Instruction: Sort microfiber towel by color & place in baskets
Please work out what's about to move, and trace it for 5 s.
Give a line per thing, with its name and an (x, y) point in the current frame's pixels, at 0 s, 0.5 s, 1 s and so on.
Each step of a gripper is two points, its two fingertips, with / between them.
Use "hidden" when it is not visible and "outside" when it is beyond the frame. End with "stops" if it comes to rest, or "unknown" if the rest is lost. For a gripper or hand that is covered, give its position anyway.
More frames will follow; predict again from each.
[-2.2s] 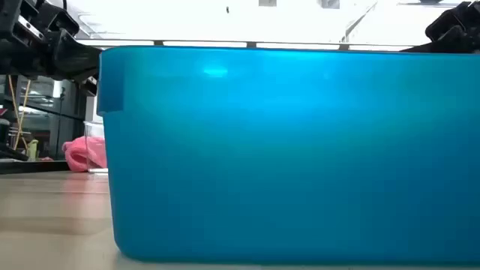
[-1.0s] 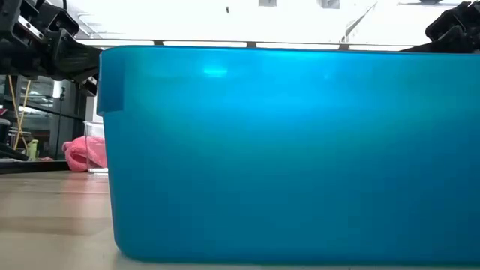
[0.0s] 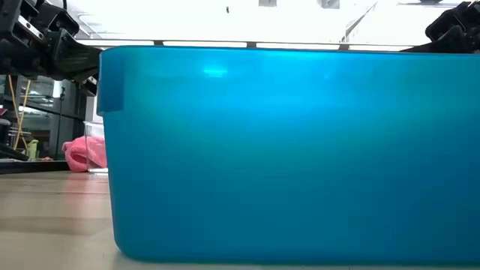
left gripper: (119, 54)/(111, 59) (119, 54)/(111, 59) (119, 54)/(111, 59) (136, 13)/(129, 18) (181, 18)/(173, 21) (243, 97)/(226, 100) (237, 146)/(214, 147) (229, 161)/(214, 161) (198, 154)/(185, 154) (166, 146)/(156, 147) (135, 139)/(127, 140)

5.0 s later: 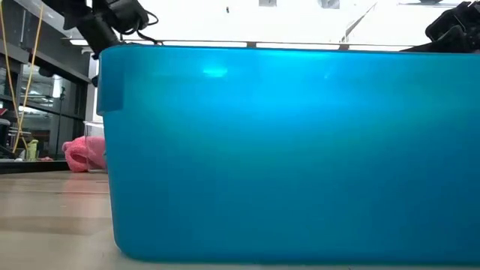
left gripper: (135, 139)/(127, 140) (142, 115)/(127, 117) (136, 118)/(115, 119) (131, 134)/(103, 135) (131, 146)/(102, 145) (130, 149)/(104, 147) (129, 150)/(106, 148) (129, 154)/(111, 153) (131, 157)/(116, 157) (137, 164)/(123, 164) (137, 167)/(131, 167)

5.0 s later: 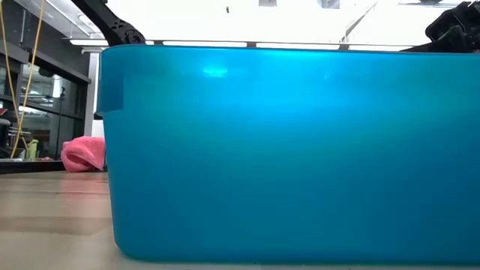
blue microfiber towel: hidden hidden (154, 73) (173, 62) (169, 94) hidden hidden hidden hidden hidden hidden
left gripper: (137, 167)/(131, 167) (143, 90)/(138, 91) (149, 24)/(144, 25) outside (172, 38)/(167, 38) (167, 105)/(160, 106) (178, 127)/(167, 127) (181, 142)/(164, 142) (185, 136)/(165, 137) (189, 148)/(168, 149) (184, 156)/(167, 156)

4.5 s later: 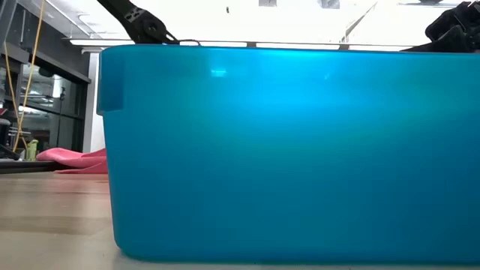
left gripper: (189, 148)/(168, 149) (184, 156)/(167, 156) (180, 164)/(165, 164) (186, 131)/(171, 134) (199, 79)/(184, 86) (226, 17)/(221, 37) (230, 8)/(227, 10) outside outside outside outside
right gripper: (394, 52)/(401, 57) (394, 52)/(401, 57) (394, 52)/(401, 57) (394, 52)/(401, 57) (394, 52)/(401, 57) (391, 0)/(399, 2) outside (439, 75)/(465, 75) (432, 156)/(455, 156) (435, 165)/(443, 165) outside

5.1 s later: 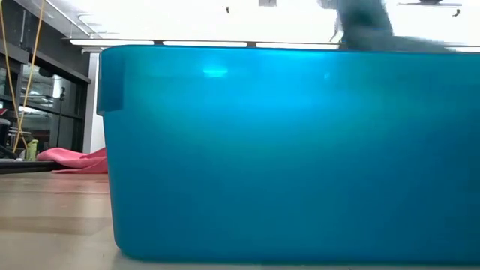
blue microfiber towel: (383, 45) (307, 52) (231, 59) (186, 64) hidden hidden hidden hidden hidden hidden hidden
left gripper: outside outside outside outside outside outside outside outside outside (184, 127)/(161, 129) (179, 141)/(158, 142)
right gripper: outside outside outside (183, 28)/(188, 31) (183, 87)/(190, 90) (182, 135)/(194, 137) (204, 120)/(224, 121) (237, 105)/(259, 106) (279, 103)/(300, 105) (321, 102)/(340, 104) (337, 101)/(356, 103)

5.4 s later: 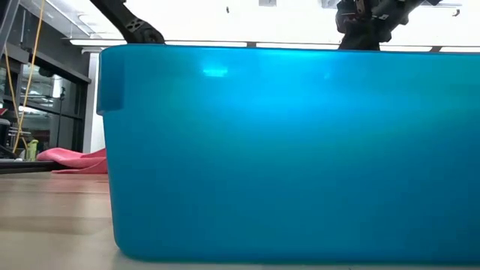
pink microfiber towel with tag: hidden hidden hidden hidden hidden hidden hidden (301, 73) (369, 75) (369, 109) hidden
left gripper: (173, 159)/(154, 159) (173, 160)/(157, 160) (179, 111)/(167, 112) (180, 63)/(173, 66) (168, 31)/(165, 34) (169, 30)/(166, 34) (168, 30)/(166, 33) (169, 28)/(167, 32) (170, 26)/(168, 30) outside outside
right gripper: (337, 101)/(356, 103) (337, 101)/(356, 103) (311, 63)/(321, 67) (291, 50)/(299, 55) (292, 131)/(318, 132) (277, 168)/(300, 168) (295, 109)/(302, 109) (305, 3)/(310, 6) outside (363, 68)/(374, 69) (360, 101)/(379, 103)

